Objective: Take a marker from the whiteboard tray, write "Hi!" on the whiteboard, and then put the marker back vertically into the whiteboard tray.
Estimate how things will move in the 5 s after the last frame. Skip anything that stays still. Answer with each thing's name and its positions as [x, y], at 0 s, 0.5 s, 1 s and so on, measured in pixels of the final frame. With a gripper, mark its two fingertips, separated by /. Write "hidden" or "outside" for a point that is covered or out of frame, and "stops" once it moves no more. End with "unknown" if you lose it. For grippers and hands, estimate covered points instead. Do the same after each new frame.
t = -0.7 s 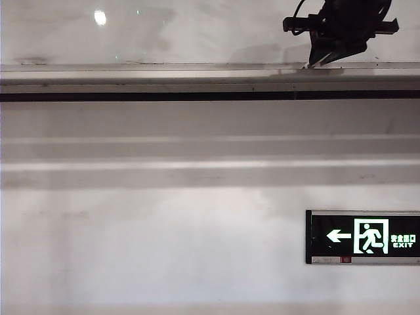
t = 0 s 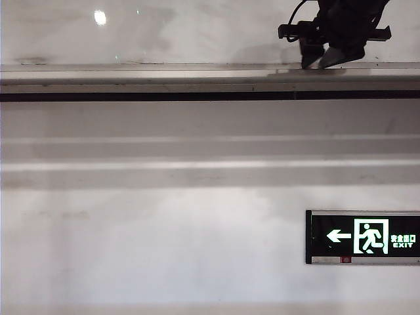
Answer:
robot's right gripper: [299, 69]/[313, 70] [300, 58]/[316, 60] [308, 1]/[323, 3] outside outside outside stops

